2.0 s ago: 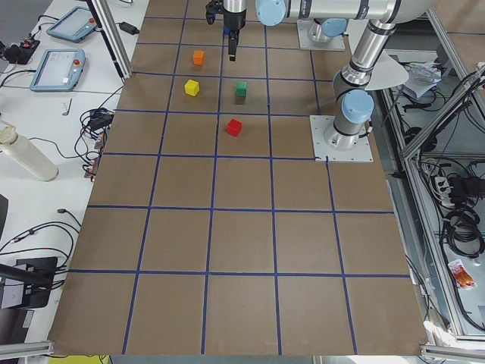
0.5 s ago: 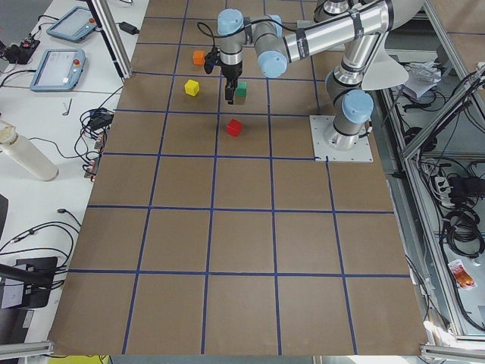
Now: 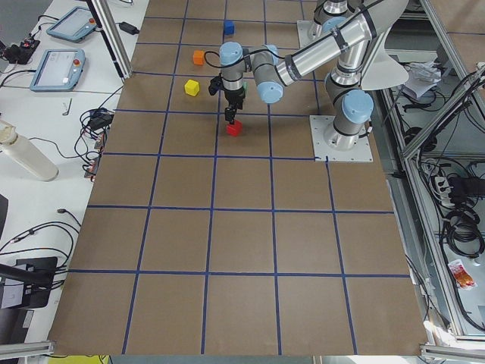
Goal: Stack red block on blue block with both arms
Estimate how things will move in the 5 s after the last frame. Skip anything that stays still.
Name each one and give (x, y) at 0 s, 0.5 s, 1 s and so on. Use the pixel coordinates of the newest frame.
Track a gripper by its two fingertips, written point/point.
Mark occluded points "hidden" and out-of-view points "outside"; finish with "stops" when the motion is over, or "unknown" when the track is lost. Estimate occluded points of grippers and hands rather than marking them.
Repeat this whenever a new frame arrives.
red block: (234, 127) (234, 129) (234, 127) (227, 98) (221, 69) (222, 59) (226, 58) (228, 59) (229, 61) stops
robot's left gripper: (233, 125)/(240, 110) (229, 133)/(237, 120) (231, 136)/(236, 127) (224, 114)/(227, 107) (219, 73)/(220, 64) (216, 62)/(218, 54) (223, 63)/(225, 56) (229, 65)/(231, 58) (227, 64)/(231, 52) (213, 70)/(215, 58) (206, 73)/(208, 59)
robot's right gripper: outside outside outside outside outside outside outside outside outside (230, 2)/outside (228, 24)/(228, 14)

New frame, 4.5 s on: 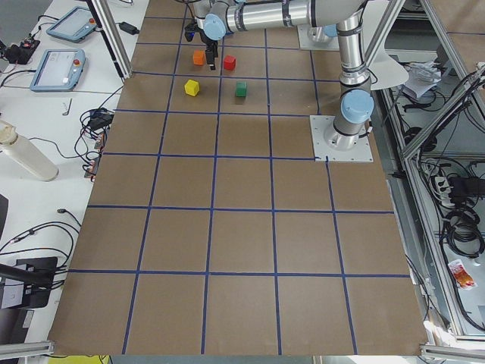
robot's left gripper: (214, 70)/(216, 58) (206, 73)/(208, 59) (215, 67)/(216, 52) (224, 65)/(224, 51) (227, 65)/(228, 51) (229, 66)/(230, 52) (230, 68)/(231, 54) stops
robot's right gripper: (230, 2)/outside (228, 23)/(228, 13) (227, 42)/(228, 31) (228, 49)/(229, 39) (227, 58)/(229, 48) (227, 67)/(229, 56) (229, 69)/(231, 58) (232, 66)/(234, 59) (229, 52)/(230, 45) (228, 28)/(227, 22) (229, 15)/(227, 9)

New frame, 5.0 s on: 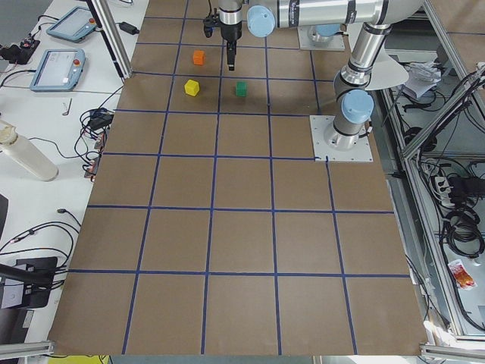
robot's right gripper: (230, 15)/(227, 9) (232, 20)/(229, 14) (233, 20)/(230, 14) (234, 21)/(230, 15) (233, 21)/(229, 13) (231, 17)/(226, 7) (228, 10)/outside (229, 7)/outside stops

